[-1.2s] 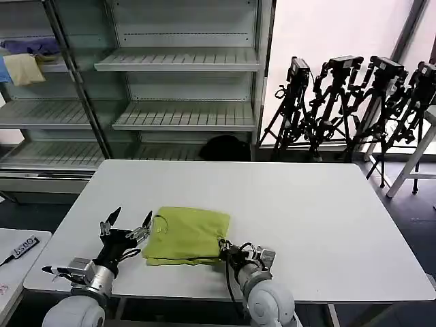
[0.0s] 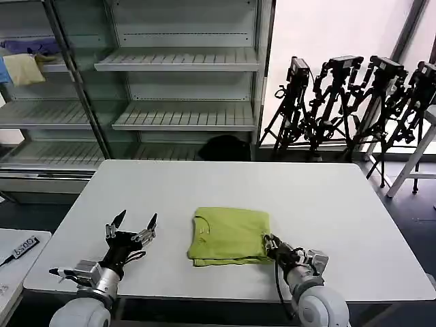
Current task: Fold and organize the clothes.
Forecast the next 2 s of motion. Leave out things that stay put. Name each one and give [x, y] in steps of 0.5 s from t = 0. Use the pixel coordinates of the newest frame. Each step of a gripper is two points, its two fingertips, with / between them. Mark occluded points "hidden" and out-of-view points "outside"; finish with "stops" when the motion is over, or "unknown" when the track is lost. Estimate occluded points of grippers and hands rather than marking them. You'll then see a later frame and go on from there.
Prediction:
robot's right gripper: [256, 228]/[277, 232] [291, 213]/[315, 214] [322, 204]/[348, 202] stops

